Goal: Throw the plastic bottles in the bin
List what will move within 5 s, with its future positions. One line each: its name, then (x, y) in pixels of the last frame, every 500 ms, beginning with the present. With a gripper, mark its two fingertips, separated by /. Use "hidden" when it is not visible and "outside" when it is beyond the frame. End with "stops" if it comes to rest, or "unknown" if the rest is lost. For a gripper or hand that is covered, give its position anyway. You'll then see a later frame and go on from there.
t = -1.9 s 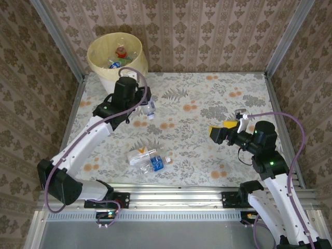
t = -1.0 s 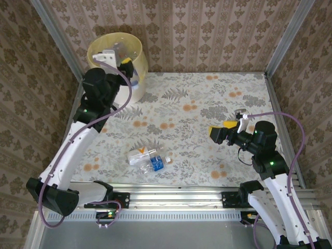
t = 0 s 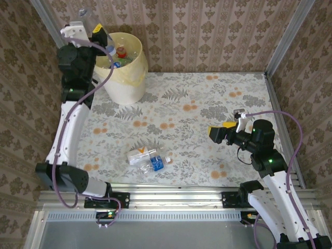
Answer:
clear bottle with pale label: (97, 30) (114, 53) stops
bottle with white and orange label: (144, 155) (144, 155) (144, 155) (144, 155) (144, 155) (144, 155) (142, 154) (137, 153) (135, 153) (134, 150) (135, 139)
robot's left gripper: (87, 26)/(99, 26) (91, 40)/(112, 39) (101, 52)/(125, 54) (136, 125)/(153, 134) (141, 142)/(157, 152) (139, 145)/(153, 154) (138, 145)/(151, 152) (134, 143)/(147, 149) (131, 145)/(144, 150) (133, 145)/(143, 149) (133, 131)/(142, 133)

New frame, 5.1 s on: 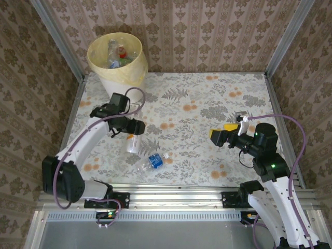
clear bottle with pale label: (114, 53) (114, 53) (114, 53) hidden (114, 53) (114, 53) (117, 60) stops
bottle with white and orange label: (135, 136) (133, 117) (123, 86) (110, 59) (102, 40) (99, 42) (103, 48) stops
robot's left gripper: (133, 127)/(142, 129) (129, 108)/(139, 110) (119, 80)/(130, 83) (103, 52)/(116, 55) (94, 37)/(108, 38) (82, 23)/(103, 24) (78, 28)/(103, 30) (116, 72)/(138, 81) (145, 128)/(160, 139) (147, 150)/(161, 158) (148, 159)/(161, 167)

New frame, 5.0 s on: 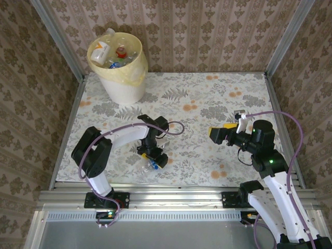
clear bottle with blue label: (153, 163) (151, 166) (155, 154) (155, 123) (142, 92) (125, 66) (108, 40) (107, 33) (127, 49) stops
robot's left gripper: (148, 159)/(161, 167) (149, 163)/(159, 168) (154, 151)/(163, 155) (154, 115)/(163, 118) (141, 90)/(150, 93) (118, 63)/(130, 64) (101, 35)/(115, 38) (97, 20)/(110, 22) (105, 41)/(125, 41) (81, 85)/(104, 82) (99, 126)/(117, 125)
robot's right gripper: (210, 128)/(223, 125) (210, 128)/(223, 125) (209, 128)/(223, 125) (209, 128)/(223, 125) (210, 128)/(223, 124) (210, 128)/(222, 123) (209, 127)/(222, 123) (208, 127)/(221, 123) (208, 127)/(221, 123) (212, 116)/(228, 117) (228, 121)/(247, 122)

